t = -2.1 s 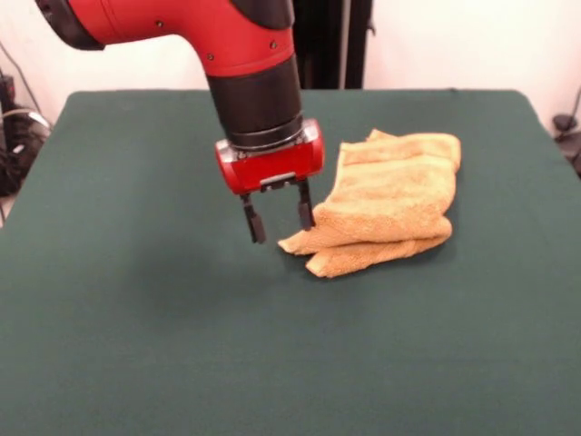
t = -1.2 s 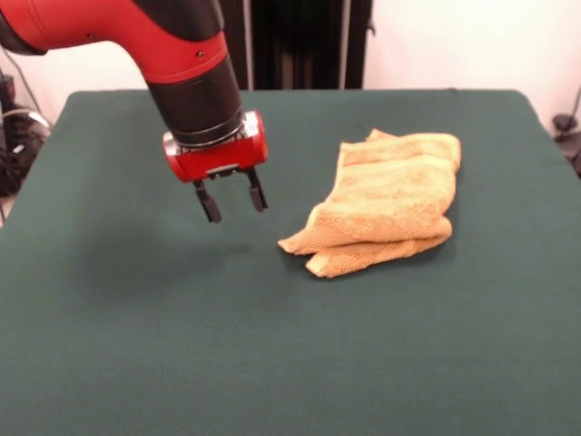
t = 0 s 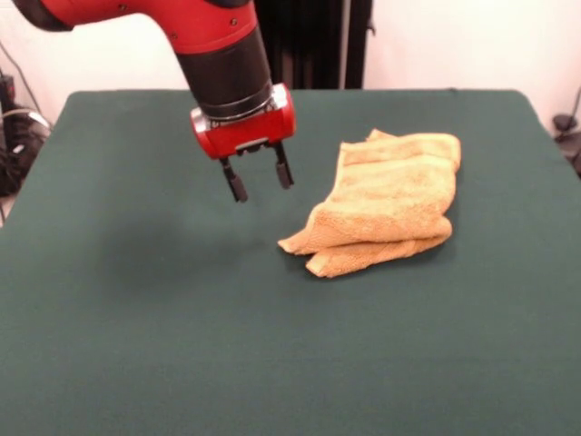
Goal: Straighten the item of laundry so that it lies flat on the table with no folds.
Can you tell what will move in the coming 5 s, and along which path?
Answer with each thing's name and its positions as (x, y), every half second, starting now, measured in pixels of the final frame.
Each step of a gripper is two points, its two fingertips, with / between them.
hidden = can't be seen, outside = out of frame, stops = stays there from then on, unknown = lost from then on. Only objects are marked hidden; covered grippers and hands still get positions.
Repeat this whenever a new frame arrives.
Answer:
orange towel: (385, 202) (385, 202) (385, 202) (385, 203) (385, 203) (385, 203) (384, 203) (384, 204) (384, 206) (387, 210) (392, 212)
gripper: (283, 188)/(250, 198) (288, 187)/(254, 197) (301, 198)/(268, 208) (336, 218)/(305, 230) (340, 226)/(310, 238) (329, 226)/(299, 237) (321, 231)/(291, 242) (322, 232)/(291, 243) (325, 237)/(293, 248) (332, 246)/(300, 258) (351, 255)/(319, 267)

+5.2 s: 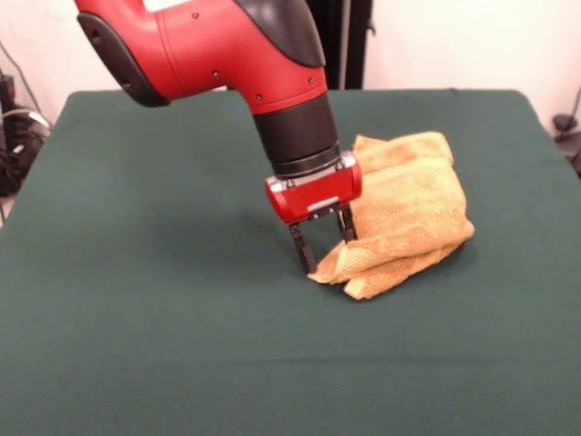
orange towel: (394, 213) (395, 213) (404, 211) (406, 210) (406, 210) (406, 210) (406, 210) (406, 210) (406, 210) (413, 209) (422, 208)
gripper: (353, 256)/(321, 268) (356, 256)/(323, 268) (375, 252)/(344, 264) (374, 247)/(343, 257) (352, 252)/(321, 261) (340, 265)/(308, 273) (332, 272)/(298, 280) (333, 274)/(298, 283) (337, 271)/(303, 283) (356, 268)/(323, 281) (398, 259)/(365, 273)

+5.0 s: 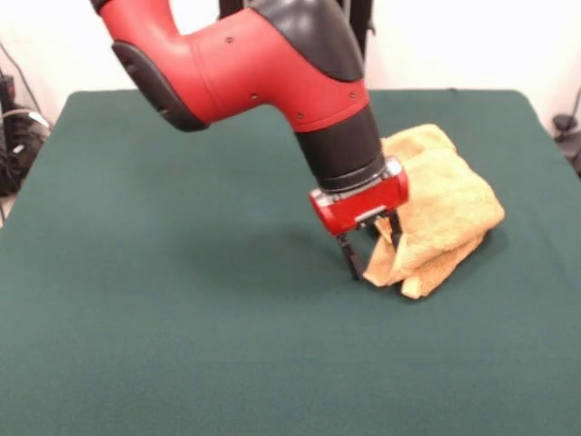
orange towel: (422, 208) (422, 209) (422, 209) (422, 209) (412, 209) (390, 211) (366, 211) (326, 210) (281, 206) (255, 202) (251, 199)
gripper: (403, 259)/(370, 273) (402, 265)/(372, 277) (391, 272)/(391, 272) (391, 272)/(391, 272) (363, 259)/(363, 259) (313, 233)/(313, 233) (284, 197)/(284, 197) (239, 153)/(239, 153) (170, 137)/(170, 137) (134, 142)/(134, 142) (139, 127)/(139, 127)

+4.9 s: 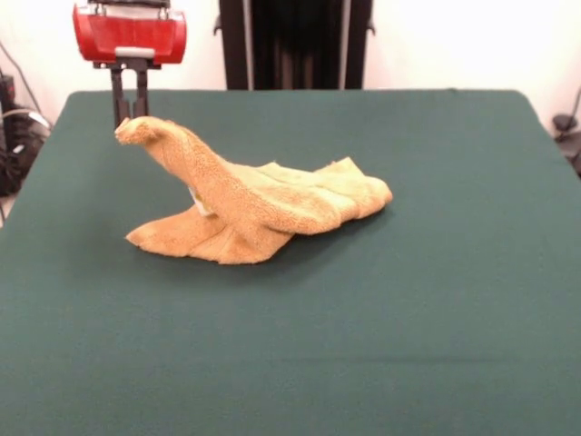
orange towel: (251, 200) (251, 196) (250, 192) (245, 181) stops
gripper: (134, 134)/(134, 134) (142, 119)/(142, 119) (156, 102)/(156, 102) (169, 78)/(169, 78) (184, 62)/(184, 62) (170, 37)/(170, 37) (149, 29)/(149, 29) (197, 33)/(197, 33) (244, 46)/(244, 46) (310, 97)/(310, 97) (342, 148)/(342, 148)

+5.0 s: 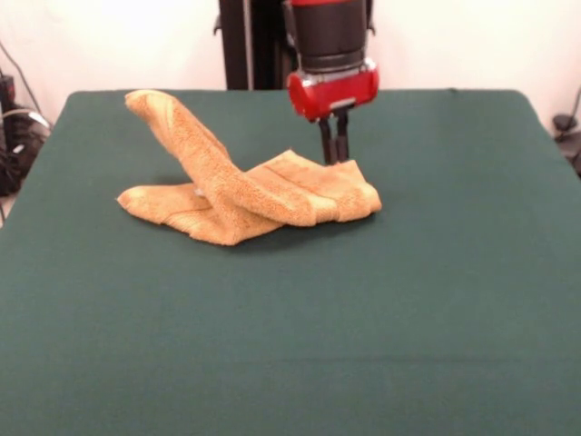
gripper: (334, 169)/(334, 169) (321, 186)/(321, 186) (322, 184)/(322, 184) (322, 180)/(322, 180) (319, 178)/(319, 178) (316, 168)/(316, 168) (322, 166)/(322, 166) (341, 174)/(341, 174) (357, 176)/(357, 176) stops

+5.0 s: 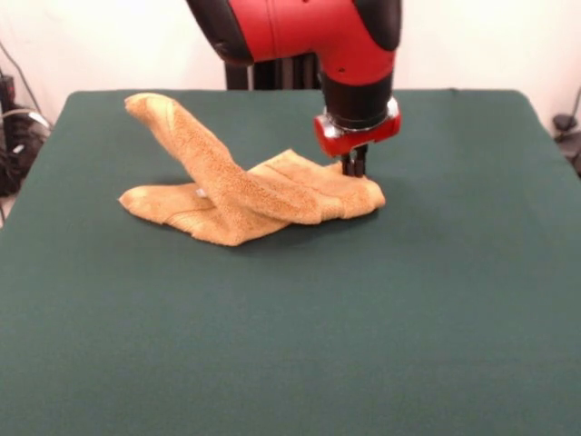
orange towel: (246, 185) (246, 185) (251, 181) (268, 164) stops
gripper: (356, 176)/(356, 176) (356, 177)/(356, 177) (357, 166)/(357, 166) (361, 132)/(361, 132) (357, 86)/(357, 86) (332, 51)/(332, 51) (271, 40)/(271, 40) (232, 34)/(232, 34) (213, 56)/(213, 56) (208, 88)/(208, 88) (205, 111)/(205, 111)

